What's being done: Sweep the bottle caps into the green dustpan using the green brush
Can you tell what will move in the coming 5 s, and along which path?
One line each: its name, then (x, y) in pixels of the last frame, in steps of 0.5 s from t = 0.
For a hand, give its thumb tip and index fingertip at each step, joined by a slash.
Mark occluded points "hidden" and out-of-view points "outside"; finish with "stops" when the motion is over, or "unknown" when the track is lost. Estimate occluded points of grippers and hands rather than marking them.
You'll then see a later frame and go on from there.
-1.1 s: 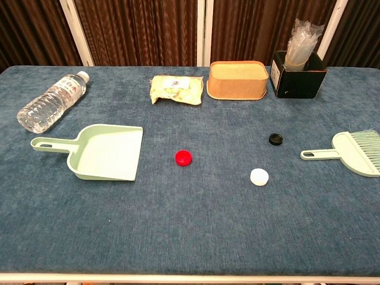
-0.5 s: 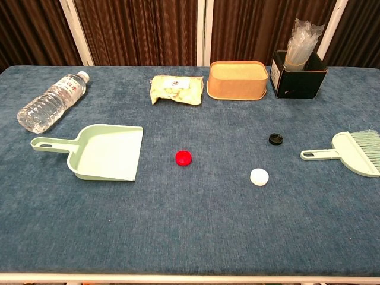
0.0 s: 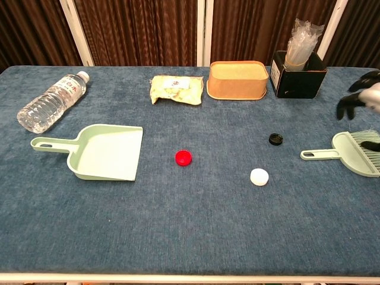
green dustpan: (100, 151) (100, 151) (100, 151) (100, 151) (100, 151) (100, 151) (100, 151) (100, 151) (101, 151) (108, 150) (119, 150)
green brush: (356, 154) (356, 154) (356, 154) (356, 153) (359, 132) (366, 76) (368, 71) (370, 76) (369, 83) (348, 104) (288, 128)
left robot hand: outside outside outside outside outside outside (49, 148)/(54, 129) (54, 156)/(57, 139) (58, 152)/(58, 139) (64, 151)/(64, 137) (76, 147)/(76, 134)
right robot hand: (362, 144)/(340, 118) (338, 156)/(320, 136) (324, 162)/(311, 148) (321, 161)/(311, 150) (324, 138)/(312, 125) (333, 76)/(321, 60) (337, 71)/(326, 55) (340, 76)/(330, 60) (339, 82)/(329, 66) (319, 97)/(309, 82) (265, 120)/(256, 107)

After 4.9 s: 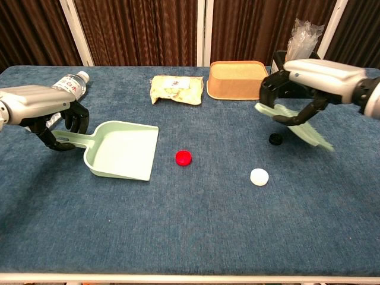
green dustpan: (116, 149) (128, 153) (138, 155) (144, 157) (148, 157) (159, 157) (172, 159) (176, 159) stops
green brush: (297, 126) (249, 138) (244, 132) (259, 148) (248, 159) (217, 153) (194, 146) (185, 130) (251, 113) (306, 133) (315, 153)
red bottle cap: (183, 158) (183, 158) (185, 158) (185, 158) (186, 157) (195, 158) (193, 169) (187, 168) stops
black bottle cap: (275, 140) hidden (217, 155) (217, 155) (217, 155) hidden hidden (187, 156) stops
white bottle cap: (259, 177) (259, 177) (258, 181) (257, 182) (252, 183) (227, 183) (204, 183) (191, 181) (189, 180) stops
left robot hand: (74, 147)/(74, 134) (86, 150)/(86, 136) (96, 149)/(97, 136) (102, 150)/(103, 136) (107, 150)/(108, 137) (118, 149)/(119, 136) (131, 152)/(131, 138) (135, 152)/(135, 139) (129, 138)/(132, 126) (69, 102)/(75, 89) outside
right robot hand: (274, 118)/(265, 105) (226, 128)/(217, 113) (224, 114)/(215, 96) (240, 128)/(232, 110) (225, 139)/(218, 123) (191, 132)/(186, 118) (169, 122)/(166, 107) (163, 106)/(160, 90) (228, 91)/(223, 75) (276, 135)/(265, 123) (317, 135)/(300, 114)

